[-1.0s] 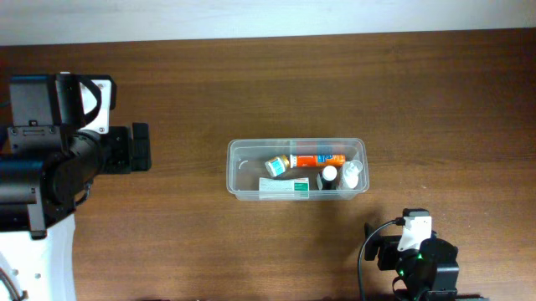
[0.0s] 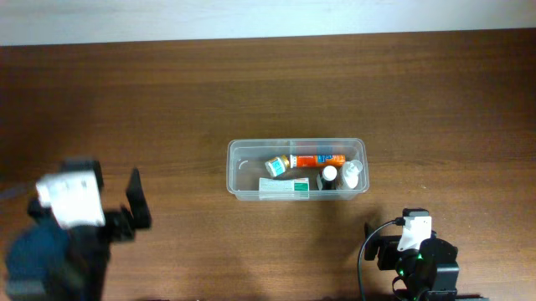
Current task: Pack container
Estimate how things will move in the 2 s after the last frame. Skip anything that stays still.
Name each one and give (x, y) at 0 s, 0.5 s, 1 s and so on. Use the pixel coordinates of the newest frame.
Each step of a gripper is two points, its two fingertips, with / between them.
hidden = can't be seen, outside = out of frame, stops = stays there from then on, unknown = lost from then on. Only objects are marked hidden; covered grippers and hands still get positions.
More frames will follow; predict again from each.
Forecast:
robot's left gripper: (73, 181)/(135, 175) (128, 212)/(175, 211) (148, 216)/(190, 218) stops

